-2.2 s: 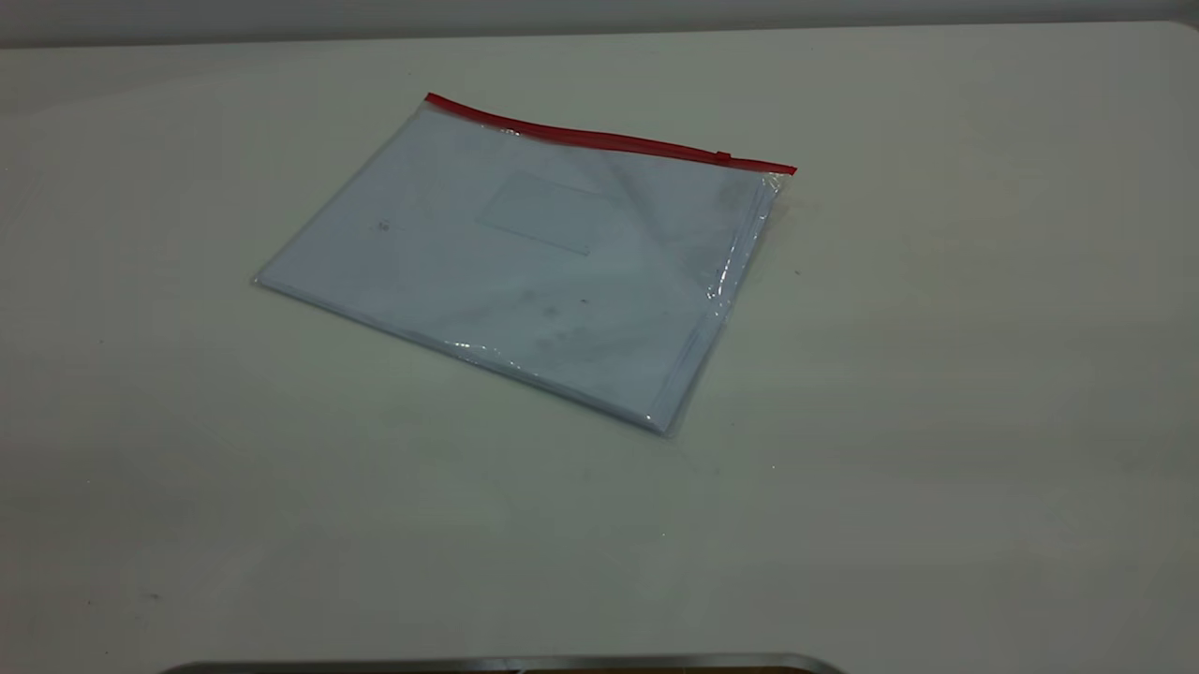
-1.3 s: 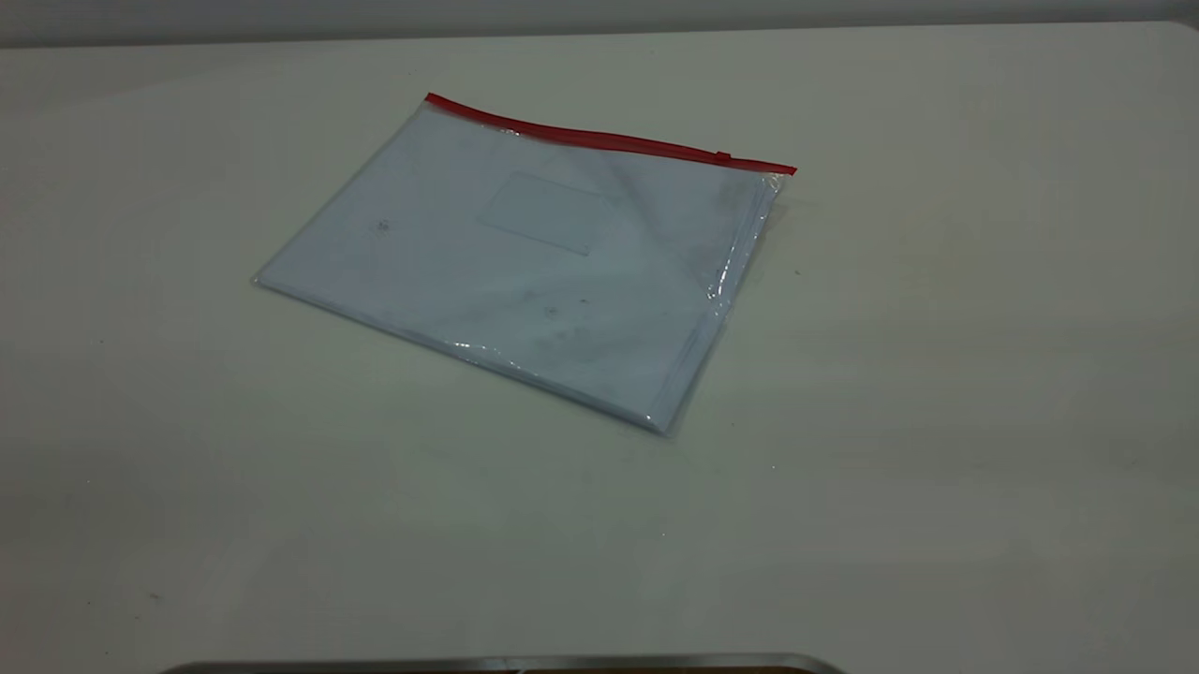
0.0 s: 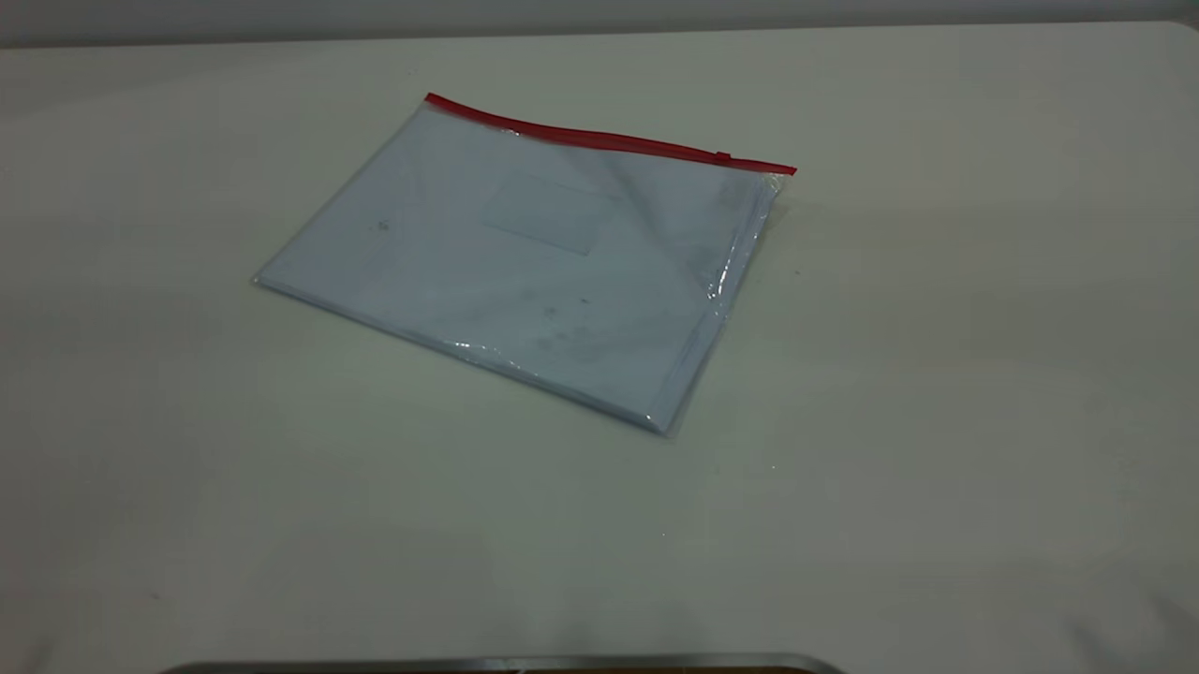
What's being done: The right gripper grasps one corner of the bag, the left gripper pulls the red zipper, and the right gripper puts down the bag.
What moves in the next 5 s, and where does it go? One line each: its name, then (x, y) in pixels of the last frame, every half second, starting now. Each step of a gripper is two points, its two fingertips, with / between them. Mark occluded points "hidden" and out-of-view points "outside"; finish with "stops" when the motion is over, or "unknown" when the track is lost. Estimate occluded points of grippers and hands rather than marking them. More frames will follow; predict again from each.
clear plastic bag with red zipper: (536, 258) (536, 258) (536, 258) (536, 258) (532, 257) (506, 314) (519, 293) (480, 311) (459, 323) (459, 320) (473, 309)
robot's left gripper: outside outside outside outside outside outside (448, 70)/(477, 76) (547, 52)/(565, 56) (583, 88)/(594, 94) (594, 121)/(602, 124) (601, 117)/(602, 117)
robot's right gripper: outside (1040, 7)/(1106, 19) (800, 147)/(846, 161) (750, 198)/(789, 208) (704, 194)/(733, 205) (665, 245)/(667, 245) (684, 131)/(686, 129) (628, 168)/(628, 166) (606, 170)/(607, 169) (600, 164)/(601, 163) (616, 151)/(616, 150)

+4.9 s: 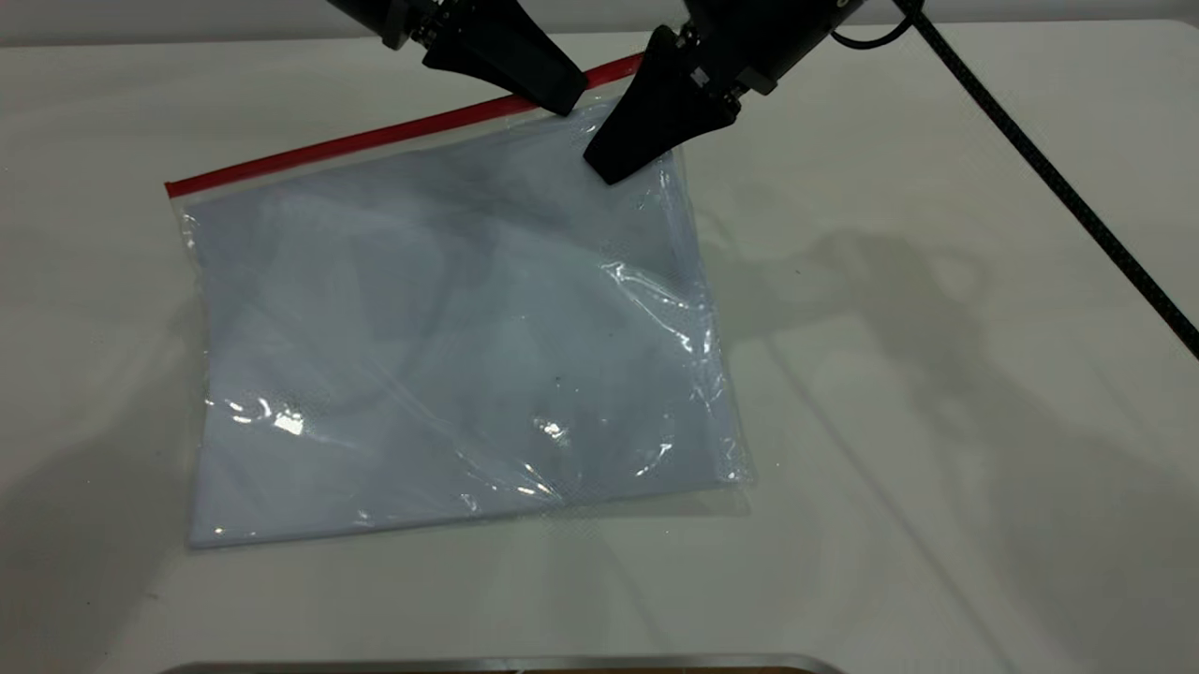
clear plastic bag with red zipper: (461, 318) (537, 262) (581, 225) (603, 231) (625, 238) (642, 249) (640, 276) (637, 304) stops
robot's left gripper: (600, 120)/(601, 121) (568, 88)/(570, 88) (466, 124)/(468, 124) (327, 204)/(330, 205) (268, 204)/(273, 206) outside outside outside outside outside outside
robot's right gripper: (607, 157)/(608, 156) (651, 68)/(652, 67) outside outside outside (734, 80)/(745, 80) (876, 231)/(911, 226) (983, 198)/(1028, 198) (1001, 157)/(1051, 157) outside outside

